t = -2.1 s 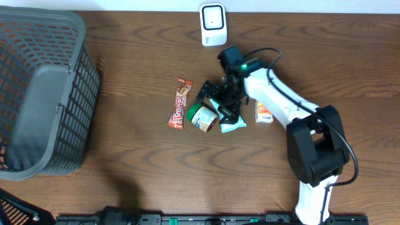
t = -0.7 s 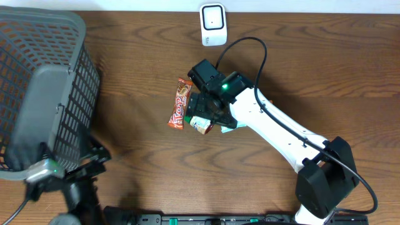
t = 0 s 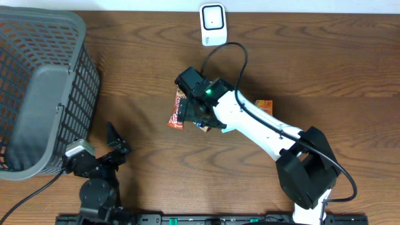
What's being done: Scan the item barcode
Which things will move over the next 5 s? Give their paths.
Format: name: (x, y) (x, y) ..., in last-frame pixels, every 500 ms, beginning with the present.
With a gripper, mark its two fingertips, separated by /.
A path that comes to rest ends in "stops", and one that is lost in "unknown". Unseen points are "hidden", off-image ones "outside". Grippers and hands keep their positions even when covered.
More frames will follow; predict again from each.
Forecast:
jar with green lid: (198, 118) (198, 118) hidden (204, 113) (193, 127) (182, 148) (173, 145) (166, 139) (182, 127) (202, 116) (214, 101)
robot's left gripper: (79, 139)/(109, 124) (87, 142)/(116, 128) stops
robot's right gripper: (184, 117)/(214, 121) (188, 124)/(214, 107) (195, 129)/(215, 110) (204, 122)/(212, 109) (195, 135)/(206, 121) (178, 157)/(189, 145) (168, 155)/(178, 148) (160, 147)/(167, 146) (177, 133)/(181, 134) (204, 121)/(207, 121) (215, 111)/(217, 109)

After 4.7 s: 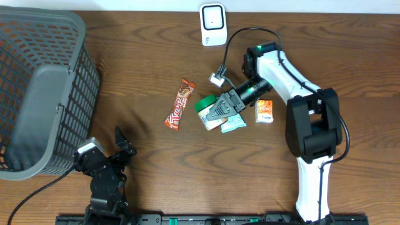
jar with green lid: (210, 112) (217, 93) (214, 59) (213, 29) (213, 19) (215, 17) (243, 28) (303, 54) (363, 81) hidden hidden
robot's right gripper: (209, 118)/(212, 118) (212, 98)/(218, 95) (206, 60)/(218, 56) (206, 32)/(221, 28) (204, 22)/(219, 20) (208, 20)/(224, 21) (227, 26)/(244, 29) (320, 40)/(338, 47) (382, 72)/(398, 83) (384, 104)/outside outside

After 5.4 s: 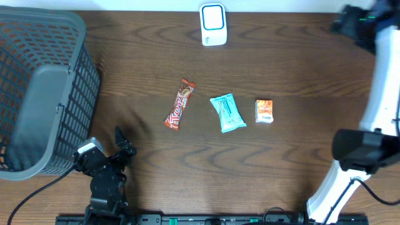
robot's right gripper: (336, 27)/(368, 45) (254, 78)/(287, 81) (243, 112)/(249, 113) (249, 119)/(249, 119) (280, 108)/(281, 108) (278, 121)/(278, 121) (252, 124)/(252, 124) (245, 104)/(260, 107) (246, 99)/(274, 98) (246, 107)/(269, 105) (249, 111)/(267, 110)

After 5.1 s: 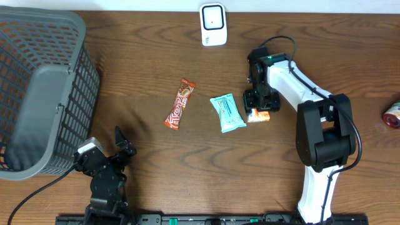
small orange tissue pack: (258, 114) (256, 121) (251, 127) (238, 126) (230, 119) hidden hidden hidden hidden hidden (379, 99)
robot's right gripper: (249, 114)/(266, 113) (246, 120)/(264, 120) (243, 128)/(259, 130) (228, 128)/(243, 130) (216, 97)/(229, 97) (212, 16)/(228, 15) outside (205, 10)/(220, 7) (262, 23)/(278, 19) (374, 71)/(392, 74) (370, 84)/(399, 98)

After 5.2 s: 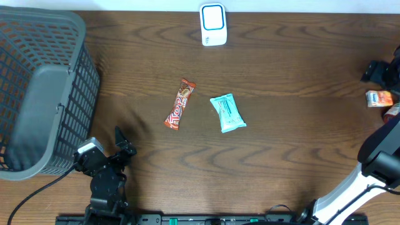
light teal wipes packet: (228, 113) (228, 113) (228, 113) (229, 114) (229, 115) (225, 110) (221, 106) (221, 105) (225, 111) (214, 62) (204, 13)
robot's right gripper: (369, 76)/(399, 90) (260, 57)/(288, 63) (209, 116)/(235, 104) (227, 114)/(234, 111) (222, 123)/(222, 123) (226, 111)/(226, 111) (221, 105)/(221, 105) (221, 104)/(221, 104) (224, 110)/(224, 110) (218, 82)/(218, 82) (208, 26)/(208, 26)

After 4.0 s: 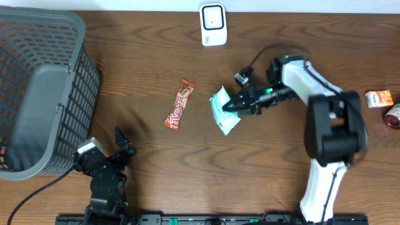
light teal wipes packet: (225, 111) (214, 62) (204, 13) (202, 6) hidden (203, 5) (198, 4) hidden hidden (247, 59) (326, 81)
robot's right gripper: (224, 110)/(224, 110) (218, 82)/(218, 82) (208, 26)/(208, 26) (206, 9)/(207, 9) (205, 10)/(205, 10) (206, 15)/(206, 15) (200, 21)/(201, 21) (201, 11)/(201, 11) (206, 22)/(206, 22) (250, 51)/(250, 51) (333, 76)/(333, 76)

